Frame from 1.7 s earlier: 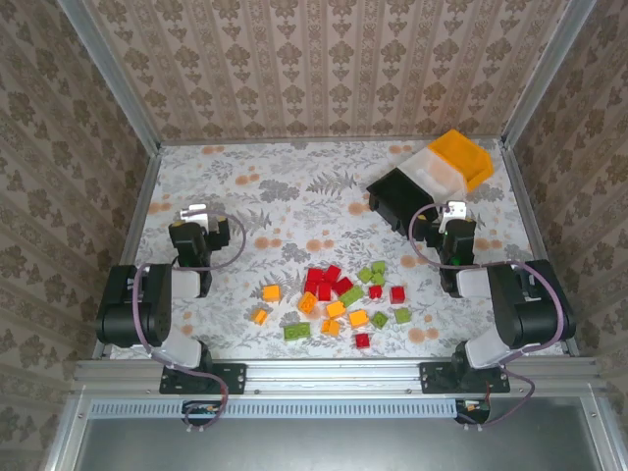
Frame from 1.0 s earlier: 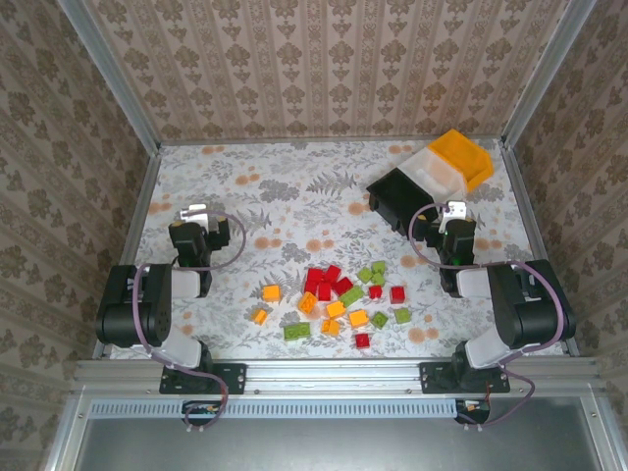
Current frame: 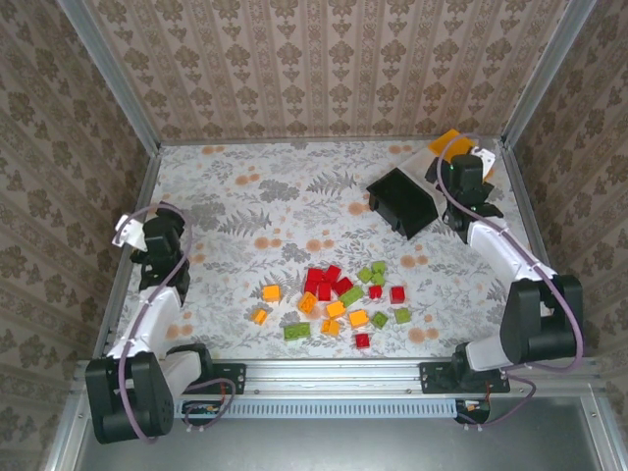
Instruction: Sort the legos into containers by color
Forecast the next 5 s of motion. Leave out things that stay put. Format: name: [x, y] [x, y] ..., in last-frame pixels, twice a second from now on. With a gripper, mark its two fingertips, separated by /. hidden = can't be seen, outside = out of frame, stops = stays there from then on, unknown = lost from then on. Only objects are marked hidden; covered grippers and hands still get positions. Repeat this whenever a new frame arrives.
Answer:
black bin: [401, 202] [401, 202] [395, 203] [363, 210] [331, 216] [308, 221] [297, 225] [286, 228] stops
white bin: [433, 179] [433, 179] [427, 181] [400, 195] [373, 209] [352, 219] [341, 222] [330, 225] stops
orange bin: [461, 160] [461, 160] [457, 164] [435, 183] [413, 203] [396, 216] [386, 219] [376, 222] stops
robot's left gripper: [141, 240]/[160, 209] [189, 217]/[213, 194] [217, 236]/[243, 216] [218, 237]/[244, 218] [215, 242]/[241, 223] [213, 249]/[239, 230] [209, 251]/[234, 232] [209, 254]/[234, 234] [222, 254]/[251, 238] [231, 257]/[260, 242] [232, 258]/[261, 243]
robot's right gripper: [441, 165]/[473, 182] [403, 171]/[433, 179] [408, 184]/[425, 186] [407, 186]/[413, 187] [363, 198]/[370, 198] [323, 219]/[330, 220] [307, 220]/[314, 220] [296, 224]/[312, 223] [320, 226]/[345, 226] [390, 273]/[412, 275] [391, 285]/[408, 287]

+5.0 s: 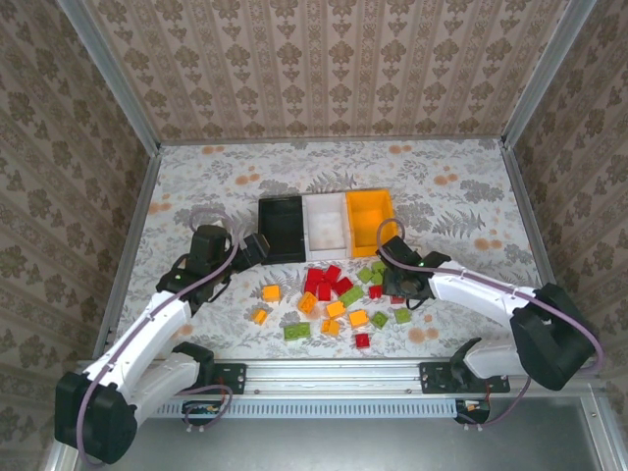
red lego brick: [397, 294] hidden hidden hidden [360, 214] stops
robot's left gripper: [232, 258]/[261, 243] [235, 259]/[263, 245] [237, 260]/[266, 247] [236, 259]/[265, 245] [241, 253]/[270, 243] [253, 280]/[283, 279] [261, 289]/[282, 290] [267, 289]/[281, 290] [265, 235]/[279, 234] [264, 229]/[287, 229] [264, 220]/[299, 220]
robot's right gripper: [391, 285]/[408, 287] [393, 283]/[403, 284] [375, 218]/[385, 220] [367, 206]/[386, 210] [365, 206]/[390, 211] [377, 257]/[402, 259] [380, 253]/[405, 255] [381, 252]/[407, 254] [382, 252]/[408, 255] [386, 258]/[412, 261] [393, 284]/[416, 287]

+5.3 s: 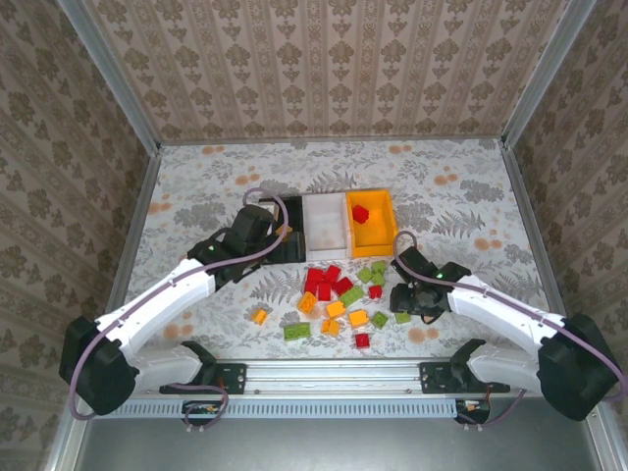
red lego brick: [375, 291] [375, 291] [375, 291] [375, 291] [375, 291] [375, 291] [375, 291] hidden hidden hidden [374, 236]
green lego brick: [402, 315] hidden hidden hidden hidden [317, 227] stops
robot's left gripper: [264, 241]/[298, 241] [260, 252]/[294, 251] [256, 254]/[290, 252] [248, 265]/[281, 261] [243, 272]/[276, 268] [243, 269]/[276, 264] [245, 271]/[278, 265] [244, 270]/[277, 264] [245, 270]/[277, 265] [240, 274]/[273, 268] [238, 291]/[270, 285]
robot's right gripper: [398, 304]/[418, 306] [395, 312]/[415, 314] [395, 308]/[406, 309] [337, 235]/[347, 235] [315, 222]/[334, 221] [346, 245]/[369, 245] [365, 286]/[387, 285] [369, 288]/[379, 288] [367, 236]/[377, 236] [364, 213]/[376, 214] [358, 219]/[380, 222]

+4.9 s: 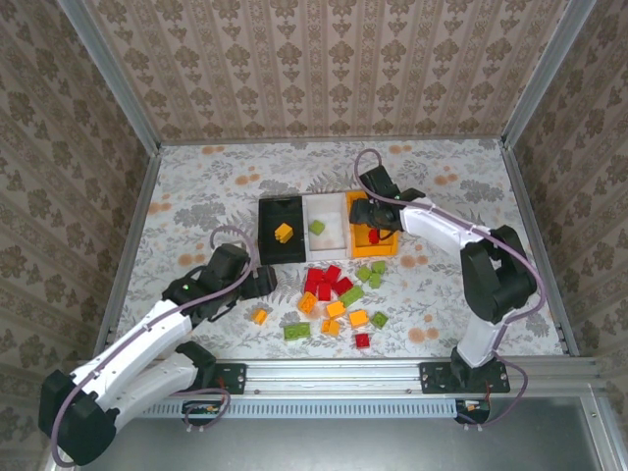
small orange lego brick: [259, 316] hidden hidden hidden hidden hidden hidden [279, 235] stops
green lego brick: [375, 281] [375, 281] [375, 281] [375, 281] [375, 281] [375, 281] [375, 281] hidden hidden hidden [320, 235]
robot's left gripper: [237, 283]/[269, 277] [244, 317]/[270, 314] [248, 316]/[259, 315] [262, 260]/[273, 258] [277, 224]/[288, 224] [271, 213]/[304, 211] [270, 256]/[305, 257] [259, 271]/[293, 270] [257, 275]/[291, 273] [254, 281]/[288, 278] [258, 290]/[291, 289]
robot's right gripper: [357, 215]/[379, 218] [361, 224]/[383, 228] [363, 221]/[385, 226] [367, 222]/[390, 227] [375, 231]/[397, 236] [378, 244]/[401, 249] [367, 272]/[386, 273] [369, 275]/[378, 276] [379, 270]/[385, 270] [332, 229]/[339, 229] [316, 224]/[335, 222]

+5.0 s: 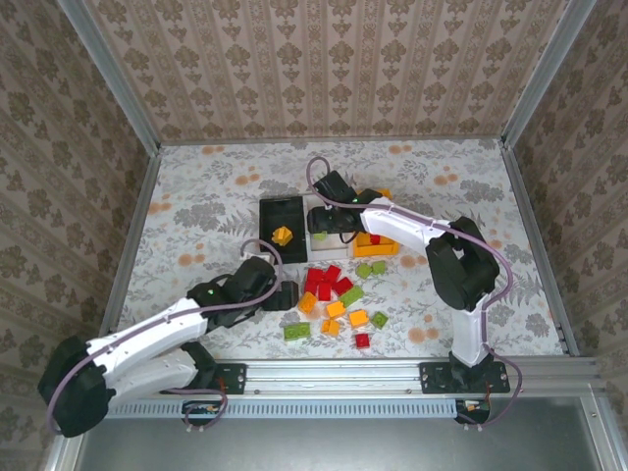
small orange lego brick: [279, 235] [279, 235] [279, 235] [279, 235] [279, 235] [279, 235] [276, 240] [273, 246] stops
long orange lego brick: [307, 302] hidden hidden hidden hidden hidden hidden [279, 224] stops
green lego brick: [379, 320] [379, 320] [379, 320] [379, 320] [379, 320] [379, 320] [379, 320] [379, 320] [379, 320] hidden [397, 324]
robot's left gripper: [259, 291]/[292, 291] [286, 299]/[312, 308] [294, 302]/[314, 311] [300, 301]/[314, 309] [294, 290]/[305, 295] [270, 226]/[282, 227] [271, 218]/[283, 219] [260, 210]/[293, 210] [262, 241]/[297, 244] [247, 273]/[280, 271] [243, 275]/[276, 272]
robot's right gripper: [315, 223]/[335, 222] [332, 221]/[354, 221] [345, 218]/[367, 221] [349, 222]/[371, 224] [352, 220]/[374, 223] [357, 224]/[379, 228] [361, 225]/[384, 229] [363, 223]/[388, 228] [360, 257]/[385, 258] [350, 315]/[373, 307] [351, 326]/[371, 316]

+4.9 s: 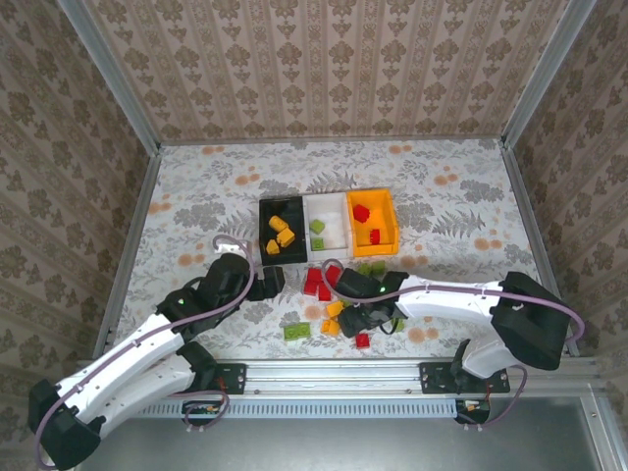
green lego brick: [397, 324] [397, 324] [397, 324] [397, 324] [397, 324] [397, 324] hidden hidden hidden [334, 231] [334, 231]
robot's left gripper: [244, 275]/[277, 272] [241, 275]/[275, 272] [237, 277]/[270, 273] [229, 284]/[262, 279] [229, 286]/[262, 280] [237, 281]/[270, 276] [241, 281]/[273, 275] [241, 283]/[273, 277] [240, 283]/[272, 277] [241, 286]/[273, 280] [254, 289]/[287, 289]
robot's right gripper: [349, 325]/[370, 315] [356, 320]/[368, 314] [300, 249]/[313, 244] [275, 225]/[288, 221] [275, 223]/[299, 217] [339, 273]/[364, 267] [382, 316]/[403, 314] [391, 319]/[399, 318] [344, 251]/[351, 250] [318, 220]/[332, 219] [326, 220]/[350, 218]

